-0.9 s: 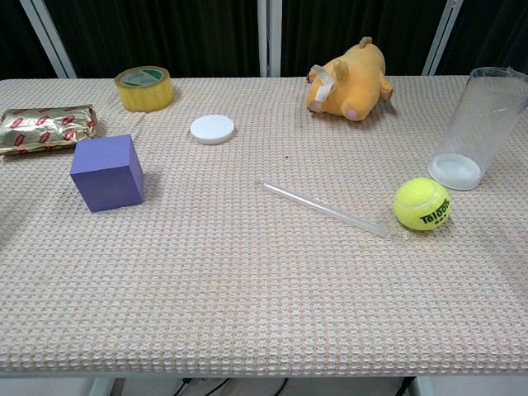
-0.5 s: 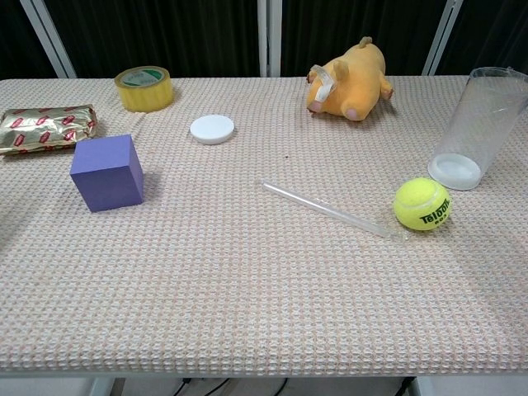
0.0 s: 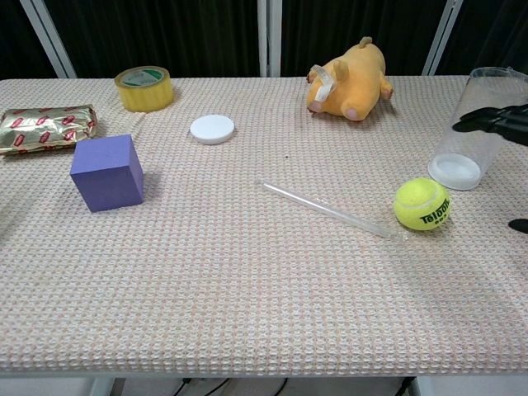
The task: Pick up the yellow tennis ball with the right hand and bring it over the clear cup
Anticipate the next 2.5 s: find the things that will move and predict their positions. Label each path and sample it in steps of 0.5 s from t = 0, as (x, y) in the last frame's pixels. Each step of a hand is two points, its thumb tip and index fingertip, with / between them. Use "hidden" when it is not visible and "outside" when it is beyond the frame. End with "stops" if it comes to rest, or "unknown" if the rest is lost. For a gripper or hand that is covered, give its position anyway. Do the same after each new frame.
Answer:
yellow tennis ball: (422, 204) (422, 204) (426, 207) (439, 122) (510, 32) (520, 49)
five-fingered robot hand: (510, 224)/(454, 127) (439, 232)/(388, 153) (428, 233)/(396, 194) (438, 157)/(408, 104) outside (512, 82)/(516, 29)

